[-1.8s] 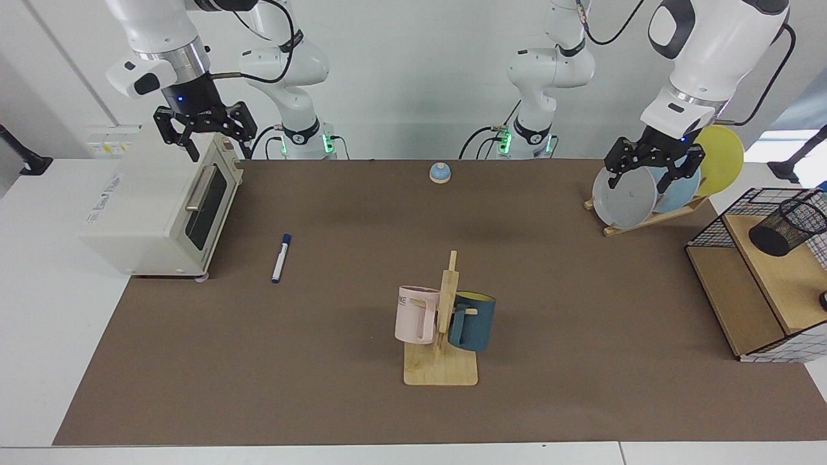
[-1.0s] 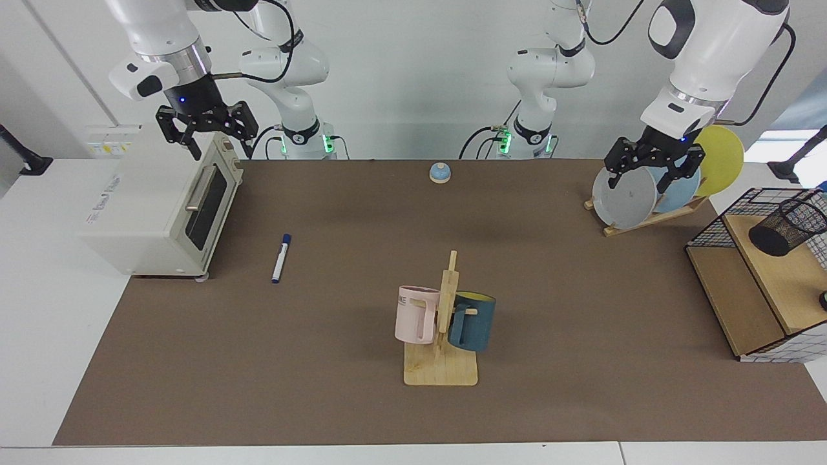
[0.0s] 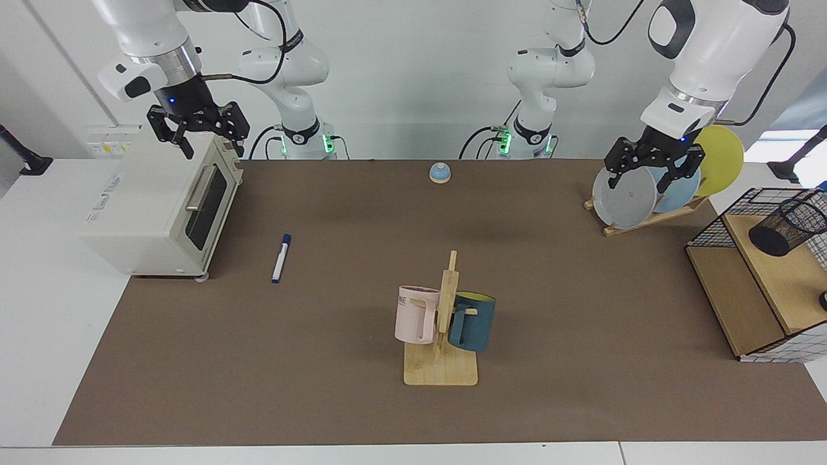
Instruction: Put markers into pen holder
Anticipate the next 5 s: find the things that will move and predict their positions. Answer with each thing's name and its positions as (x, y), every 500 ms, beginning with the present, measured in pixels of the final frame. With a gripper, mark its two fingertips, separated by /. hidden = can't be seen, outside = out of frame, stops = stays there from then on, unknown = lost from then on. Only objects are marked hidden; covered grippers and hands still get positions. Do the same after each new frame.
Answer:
white marker with blue cap: (280, 258) (280, 258) (280, 258) (280, 258) (280, 258) (280, 258) (280, 258) (280, 258) (306, 244) (360, 219) (415, 198)
robot's left gripper: (612, 187)/(658, 191) (612, 187)/(658, 191) (612, 187)/(658, 191) (612, 187)/(658, 191) (612, 187)/(658, 191) (608, 183)/(654, 188) (584, 172)/(628, 179) (578, 173)/(622, 180) (565, 167)/(606, 181) (516, 150)/(551, 171) (504, 151)/(532, 177)
robot's right gripper: (194, 157)/(240, 155) (195, 156)/(241, 154) (206, 192)/(251, 190) (245, 244)/(283, 241) (257, 257)/(292, 258) (259, 263)/(291, 269) (266, 266)/(287, 270) (274, 268)/(280, 269) (298, 254)/(302, 257) (354, 227)/(358, 230) (404, 205)/(407, 209)

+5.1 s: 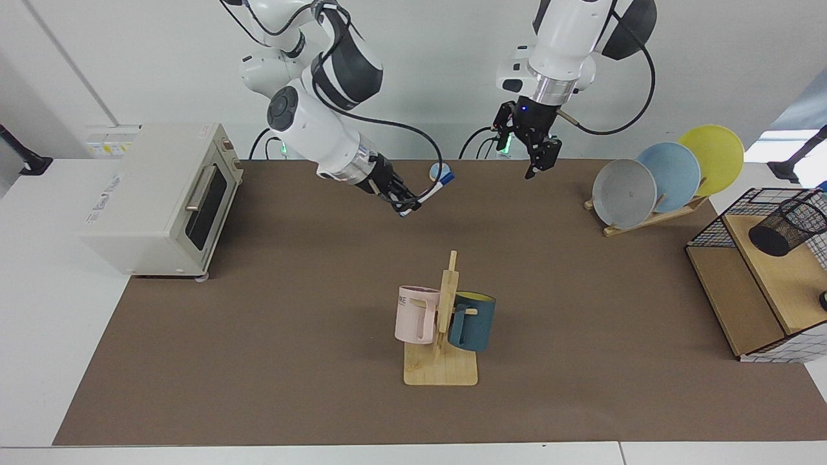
white marker with blue cap: (426, 194) (460, 184) (465, 180) (465, 173) (486, 168) (554, 190) (643, 190) (739, 175) (794, 178) (819, 183) (815, 193)
robot's left gripper: (500, 151)/(527, 177) (479, 149)/(499, 176) (468, 155)/(482, 177) (475, 168)/(478, 174) (476, 163)/(479, 168) (557, 178)/(563, 183) (655, 175)/(663, 180) (766, 154)/(774, 159) outside outside outside
robot's right gripper: (416, 202)/(419, 206) (448, 191)/(450, 196) (454, 186)/(456, 191) (451, 182)/(454, 187) (441, 173)/(452, 198) (371, 189)/(394, 211) (282, 203)/(317, 214) (231, 207)/(273, 202) (227, 196)/(271, 190) (218, 187)/(263, 183) (204, 181)/(248, 179)

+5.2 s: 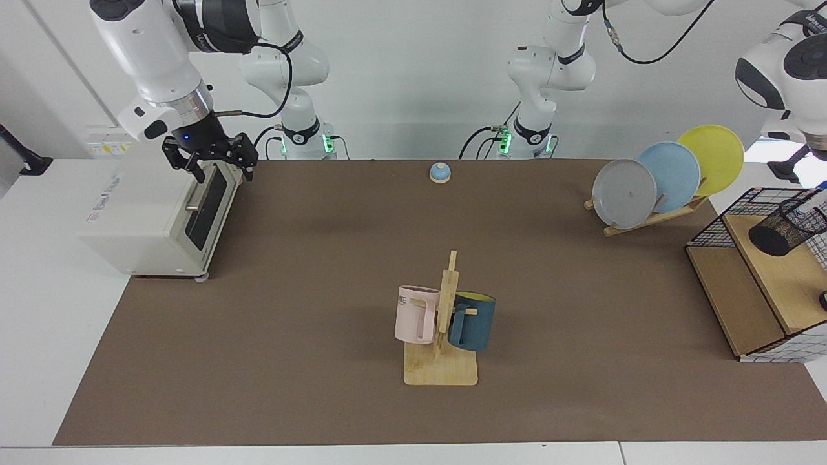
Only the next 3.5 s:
white marker with blue cap: (810, 204) (803, 211) (793, 234) stops
robot's left gripper: outside outside (806, 176)/outside (706, 213)/(744, 242) (644, 226)/(685, 253) (620, 188)/(670, 201) (617, 153)/(666, 155) (623, 152)/(669, 154)

